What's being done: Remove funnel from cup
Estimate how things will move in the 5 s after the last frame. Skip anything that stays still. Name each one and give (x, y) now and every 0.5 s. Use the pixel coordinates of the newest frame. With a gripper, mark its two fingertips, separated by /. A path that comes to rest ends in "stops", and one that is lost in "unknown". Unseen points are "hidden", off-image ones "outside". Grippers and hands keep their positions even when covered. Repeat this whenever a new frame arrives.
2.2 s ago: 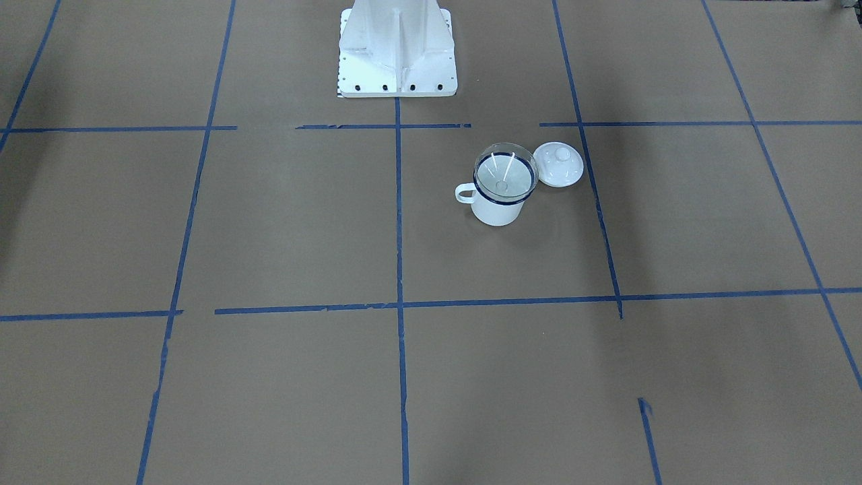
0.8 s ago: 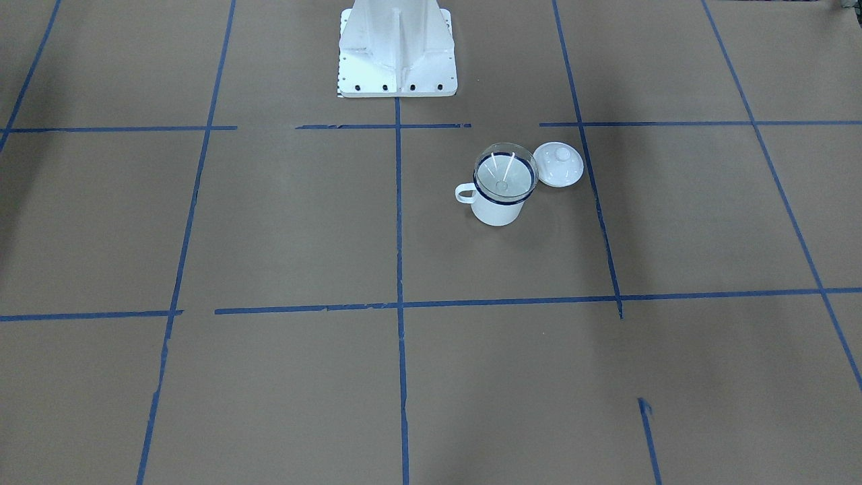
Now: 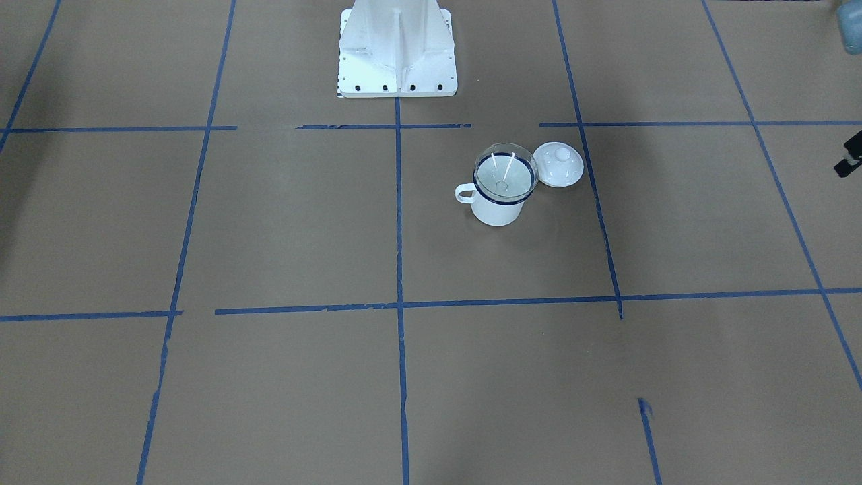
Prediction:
clear plastic funnel: (505, 174) (505, 174) (505, 174) (505, 174) (505, 173) (506, 170) (506, 167) (526, 181) (539, 229) (547, 303) (547, 335)
robot's left gripper: (835, 176)/(794, 182) (671, 178)/(635, 197) (568, 169)/(528, 192) (523, 167)/(485, 189) (504, 174)/(469, 194) (491, 181)/(474, 190) (480, 172)/(479, 173) (493, 168)/(491, 169) (506, 255)/(505, 256) (540, 325)/(539, 326) (548, 341)/(548, 342)

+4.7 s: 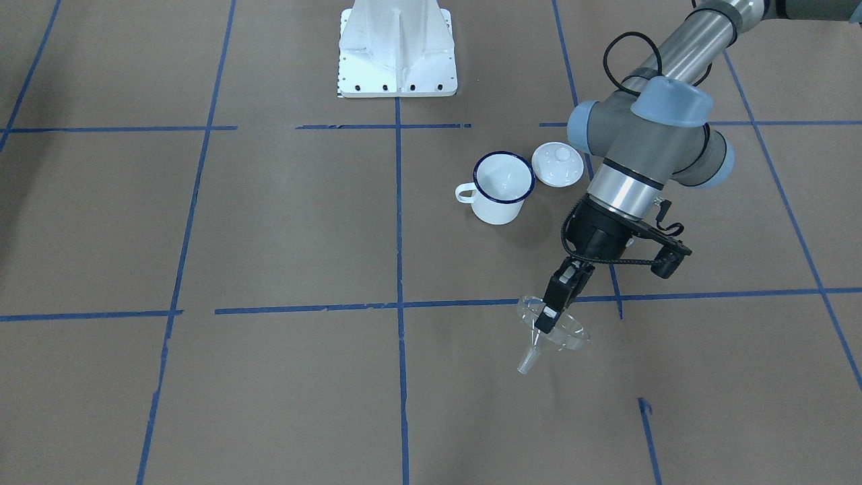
robot's left gripper: (549, 336)/(549, 337) (545, 340)/(544, 341) (537, 335)/(536, 335) (540, 329)/(535, 332) (545, 306)/(531, 315) (594, 237)/(571, 250) (625, 157)/(598, 174) (602, 139)/(576, 161) (581, 152)/(555, 174) (572, 148)/(549, 167) (568, 148)/(552, 161)

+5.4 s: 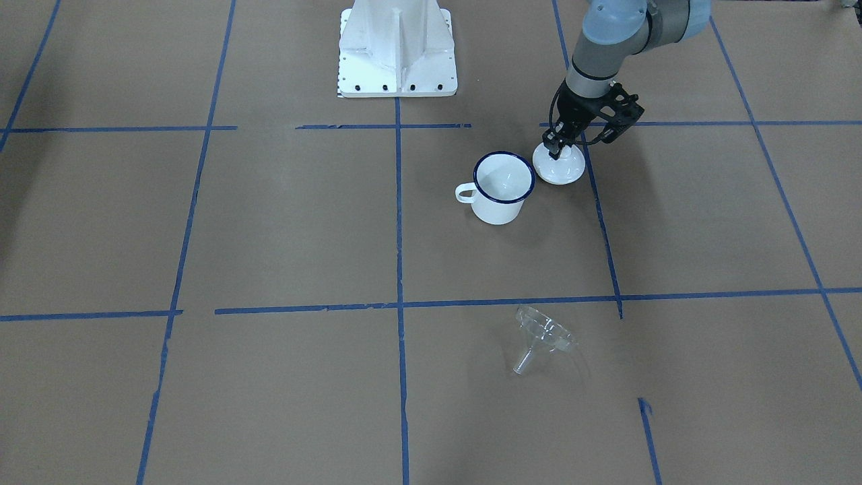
white round lid: (559, 162) (546, 152) (533, 143) (521, 139) (511, 150) (503, 162) (503, 172) stops
robot's left gripper: (565, 148)/(555, 156) (578, 116)/(567, 125) (547, 113)/(535, 123) (520, 127)/(507, 137) (510, 139)/(496, 149) (511, 146)/(497, 155) (509, 156)/(496, 165) stops

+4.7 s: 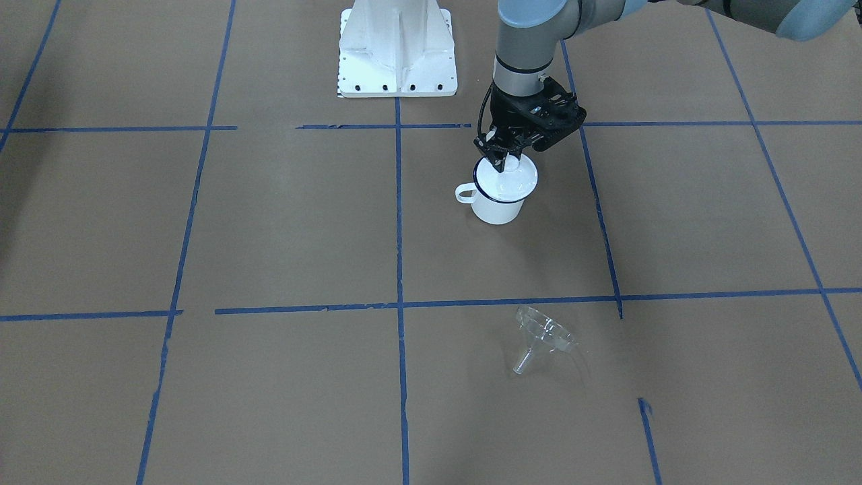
robot's left gripper: (514, 161)/(500, 170) (514, 161)/(500, 170) (513, 163)/(499, 172) (521, 156)/(492, 175) (535, 155)/(496, 178) (672, 182)/(622, 194) outside/(815, 186) outside outside stops

